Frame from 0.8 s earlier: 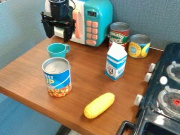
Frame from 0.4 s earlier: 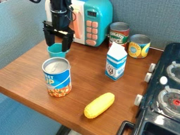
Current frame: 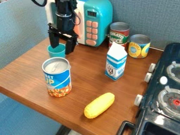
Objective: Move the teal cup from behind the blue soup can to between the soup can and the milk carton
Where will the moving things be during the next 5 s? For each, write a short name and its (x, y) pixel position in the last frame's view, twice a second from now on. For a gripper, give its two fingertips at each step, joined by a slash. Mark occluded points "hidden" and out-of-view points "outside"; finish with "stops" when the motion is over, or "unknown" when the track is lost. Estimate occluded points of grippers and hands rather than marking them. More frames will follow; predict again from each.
teal cup: (58, 52) (58, 52) (58, 52) (60, 51) (63, 51) (68, 50) (74, 54) (78, 57) (81, 58) (82, 60) (83, 61)
black robot gripper: (55, 47)/(67, 54) (56, 49)/(67, 55) (58, 51)/(67, 57) (61, 52)/(68, 57) (64, 53)/(68, 56) (70, 53)/(72, 56) (76, 57)/(79, 60) (79, 61)/(82, 63) (82, 61)/(84, 64) (83, 62)/(87, 67) (76, 52)/(86, 57)

